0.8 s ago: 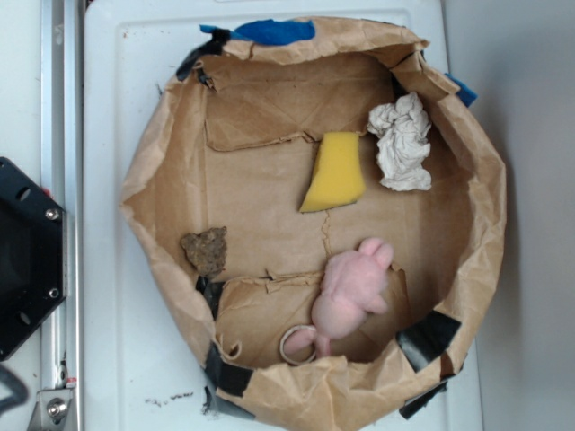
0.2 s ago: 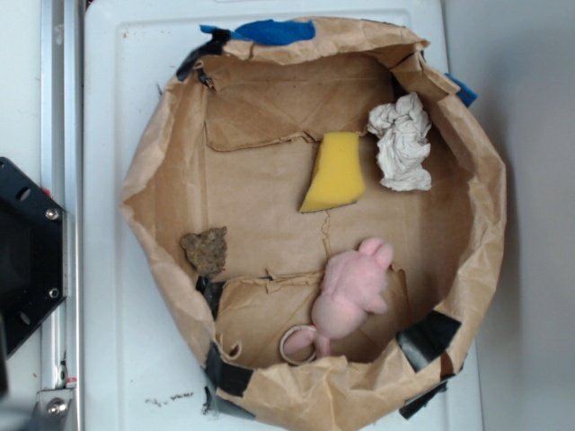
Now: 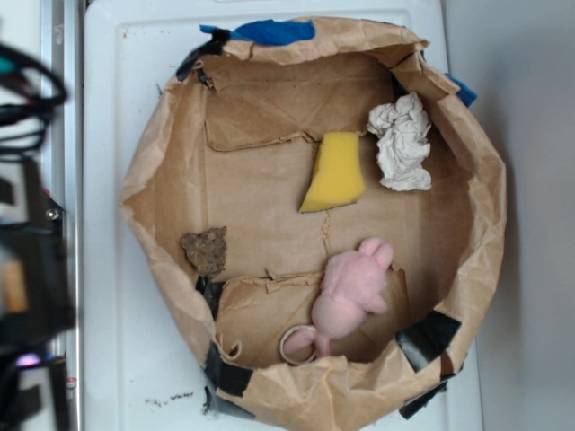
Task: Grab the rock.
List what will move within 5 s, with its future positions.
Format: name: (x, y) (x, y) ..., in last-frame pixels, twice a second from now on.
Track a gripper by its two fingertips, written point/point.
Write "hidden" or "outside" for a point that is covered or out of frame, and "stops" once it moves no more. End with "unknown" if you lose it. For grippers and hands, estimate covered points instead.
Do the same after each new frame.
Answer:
robot's right gripper: (31, 231)/(38, 384) (157, 158)/(164, 288) (228, 157)/(233, 266) (239, 156)/(243, 263) (245, 162)/(248, 263) (263, 184)/(271, 275) (229, 225)/(250, 314) (229, 233)/(249, 320) (221, 225)/(237, 309) (209, 240)/(215, 322) (217, 241)/(222, 321)

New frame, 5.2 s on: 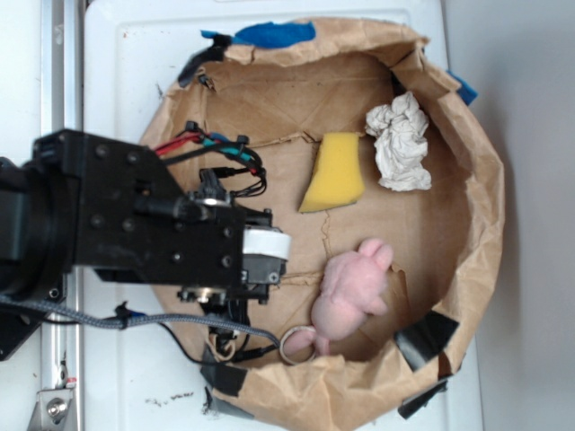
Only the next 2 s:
robot's right gripper: (221, 239)/(225, 319) (226, 234)/(228, 311) (227, 243)/(229, 307) (227, 243)/(228, 304) (235, 208)/(241, 274)

